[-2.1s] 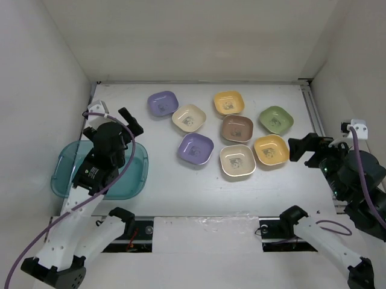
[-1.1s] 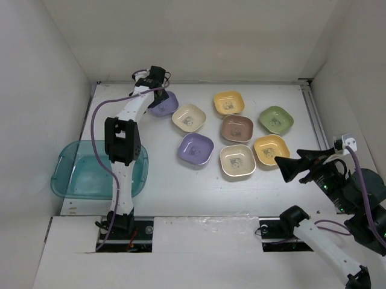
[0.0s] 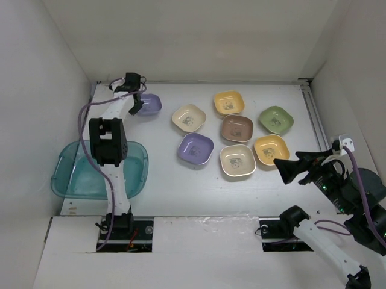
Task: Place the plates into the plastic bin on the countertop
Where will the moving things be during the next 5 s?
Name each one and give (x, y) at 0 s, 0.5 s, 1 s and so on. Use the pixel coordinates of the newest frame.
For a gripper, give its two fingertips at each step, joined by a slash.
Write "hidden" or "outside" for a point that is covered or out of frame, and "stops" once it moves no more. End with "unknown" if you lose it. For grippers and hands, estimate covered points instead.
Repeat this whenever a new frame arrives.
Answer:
purple plate: (147, 105) (126, 97) (114, 134) (120, 148) (123, 154) (121, 159) (124, 162) (125, 161) hidden hidden hidden
robot's left gripper: (135, 111)/(135, 111) (110, 121)/(110, 121) (102, 156)/(102, 156) (112, 160)/(112, 160) (112, 170)/(112, 170) (115, 177)/(115, 177) (121, 177)/(121, 176) (118, 162)/(125, 141) (179, 131)/(200, 124) (172, 156)/(190, 153) (178, 159)/(179, 158)
robot's right gripper: (275, 156)/(296, 150) (271, 160)/(290, 152) (268, 164)/(287, 154) (270, 166)/(289, 155) (274, 171)/(291, 157) (271, 170)/(288, 155) (272, 169)/(289, 155) (267, 165)/(285, 152) (259, 159)/(278, 150) stops

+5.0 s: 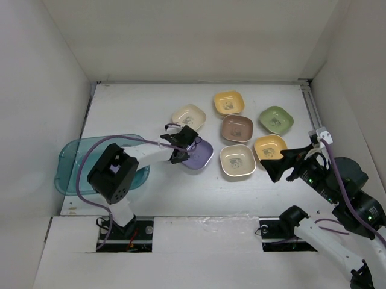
purple plate: (196, 153) (180, 142) (117, 134) (124, 148) (123, 163) stops
cream plate: (189, 118) (189, 118) (189, 118) (189, 118) (189, 118) (189, 118) (187, 118) (173, 113) (134, 100) (121, 140) (120, 163)
robot's left gripper: (178, 159)/(179, 159) (160, 146)/(160, 146) (101, 148)/(101, 148) (104, 155)/(106, 153) (99, 143)/(117, 128) (165, 115)/(183, 108) (171, 123)/(177, 121) (165, 120)/(165, 120) (112, 110)/(112, 110) (101, 149)/(101, 149) (94, 159)/(111, 143)
robot's right gripper: (261, 158)/(280, 149) (261, 158)/(280, 149) (259, 158)/(278, 149) (262, 158)/(280, 148) (262, 158)/(280, 148) (260, 156)/(278, 147) (260, 155)/(279, 147) (260, 156)/(279, 147) (260, 156)/(279, 147) (267, 159)/(285, 147) (268, 161)/(286, 149)

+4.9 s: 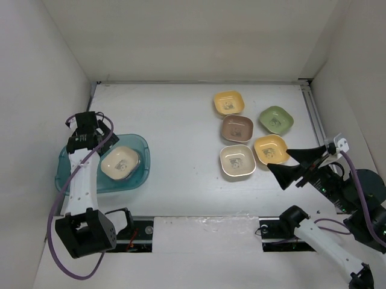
brown plate: (237, 128) (237, 128) (237, 128) (236, 128) (224, 129) (178, 128) (120, 129) (119, 144) (121, 163) stops
robot's left gripper: (95, 158)/(111, 144) (138, 131)/(157, 121) (207, 131)/(225, 128) (211, 130)/(223, 128) (206, 132)/(211, 131) (167, 133)/(167, 133) (108, 145)/(108, 145) (110, 159)/(110, 159) (106, 181)/(114, 159) (140, 154)/(156, 140) (199, 158)/(219, 155)
robot's right gripper: (268, 161)/(286, 149) (274, 158)/(294, 147) (285, 154)/(306, 147) (284, 156)/(305, 149) (284, 156)/(305, 149) (283, 156)/(304, 149) (279, 157)/(299, 149) (279, 161)/(298, 149) (284, 166)/(302, 152) (282, 155)/(302, 145) (288, 151)/(308, 145)

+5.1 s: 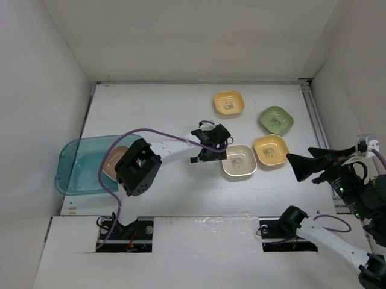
cream plate: (238, 160) (245, 160) (244, 160) (224, 154) (140, 125) (123, 147) (117, 165) (120, 163) stops
yellow plate: (271, 150) (275, 149) (275, 149) (275, 149) (275, 149) (275, 149) (275, 149) (275, 149) (275, 149) (274, 150) (258, 152)
robot's left gripper: (199, 160)/(219, 158) (205, 158)/(225, 156) (218, 156)/(235, 154) (213, 154)/(213, 154) (117, 135)/(117, 135) (104, 150)/(104, 150) (94, 161)/(109, 143) (185, 119)/(207, 114) (247, 150)/(267, 150) (257, 153)/(265, 153) (248, 154)/(248, 154)
robot's right gripper: (288, 151)/(309, 146) (284, 151)/(304, 147) (280, 150)/(300, 146) (279, 151)/(300, 146) (276, 151)/(297, 146) (271, 155)/(292, 147) (274, 157)/(294, 148) (285, 148)/(307, 143) (323, 145)/(344, 149) (317, 148)/(339, 151) (318, 148)/(339, 152)

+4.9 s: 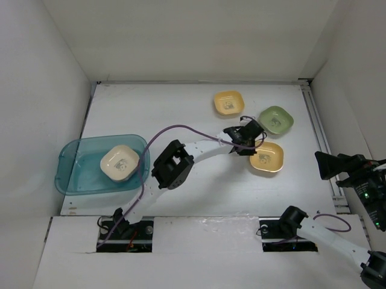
yellow plate: (267, 157) (181, 116) (128, 140) (123, 152) (121, 162) stops
green plate: (276, 120) (276, 120) (276, 120) (276, 120) (276, 120) (276, 120) (275, 119) (266, 116) (239, 110) (208, 111) (151, 127)
robot's left gripper: (250, 154)/(250, 154) (165, 123)/(165, 123) (109, 151)/(109, 151) (102, 164)/(110, 156) (105, 155)/(122, 139) (187, 105)/(208, 101) (189, 112)/(209, 110) (194, 109)/(214, 108) (222, 111)/(234, 112) (211, 115)/(211, 115) (107, 135)/(107, 135)
robot's right gripper: (318, 148)/(339, 152) (313, 148)/(335, 150) (301, 145)/(323, 145) (302, 147)/(323, 143) (274, 136)/(297, 136) (269, 111)/(288, 120) (276, 129)/(289, 137) (283, 128)/(283, 128) (260, 117)/(260, 117) (248, 115)/(267, 118) (242, 110)/(260, 113)

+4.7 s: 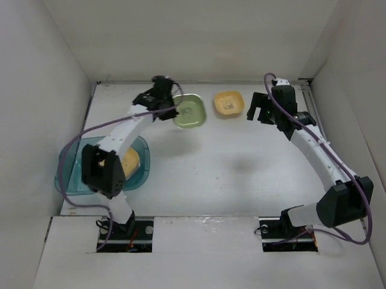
green plate: (189, 111) (129, 137) (116, 154) (119, 162) (119, 162) (119, 162) (119, 162) (119, 162) (119, 162) hidden hidden
yellow plate: (229, 103) (229, 103) (229, 103) (229, 103) (226, 106) (217, 114) (215, 109) (177, 121) (114, 143) (114, 152) (119, 161)
robot's left gripper: (174, 116)/(174, 116) (104, 148)/(104, 148) (99, 174)/(114, 156) (94, 147)/(111, 130) (142, 119)/(160, 109) (187, 115)/(206, 109) (204, 118)/(204, 118) (146, 125)/(147, 125) (98, 158)/(98, 158) (100, 165)/(107, 156) (91, 146)/(108, 129)
robot's right gripper: (248, 113)/(268, 116) (244, 110)/(260, 114) (249, 101)/(265, 107) (240, 97)/(255, 100) (242, 109)/(242, 109) (235, 112)/(235, 112) (232, 115)/(232, 115) (227, 113)/(243, 116) (223, 116)/(239, 118) (227, 115)/(242, 117) (223, 112)/(244, 111)

